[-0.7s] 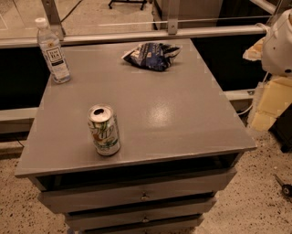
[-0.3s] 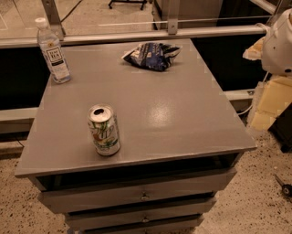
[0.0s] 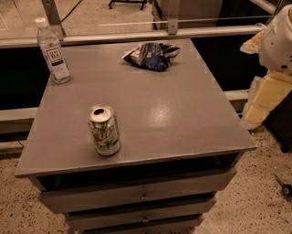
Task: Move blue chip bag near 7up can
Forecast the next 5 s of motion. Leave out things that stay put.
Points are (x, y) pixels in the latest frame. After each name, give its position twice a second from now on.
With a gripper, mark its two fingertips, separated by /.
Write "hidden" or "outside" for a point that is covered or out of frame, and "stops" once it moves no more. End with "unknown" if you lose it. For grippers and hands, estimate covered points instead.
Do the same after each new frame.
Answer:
blue chip bag: (152, 56) (152, 56) (152, 56) (152, 56) (152, 56) (152, 56) (152, 56) (149, 56) (150, 54) (153, 51) (151, 62)
robot gripper: (246, 126)/(241, 49) (221, 103)/(224, 32) (205, 90)/(211, 23) (190, 81)/(202, 20) (172, 72)/(194, 21) (160, 69)/(183, 27) (148, 65)/(172, 33) (148, 60)/(161, 42) (154, 54)/(161, 45) (159, 50)/(164, 43) (159, 61)/(164, 50)

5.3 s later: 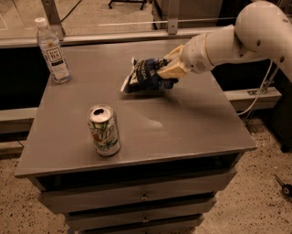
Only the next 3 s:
blue chip bag: (150, 75) (149, 89) (146, 97) (144, 103) (142, 105) (143, 107) (146, 109)
robot gripper: (158, 73)/(164, 59) (157, 85)/(162, 71) (154, 93)/(159, 77) (151, 98)/(155, 82) (149, 101)/(153, 84) (153, 107)/(155, 79) (167, 123)/(162, 65)

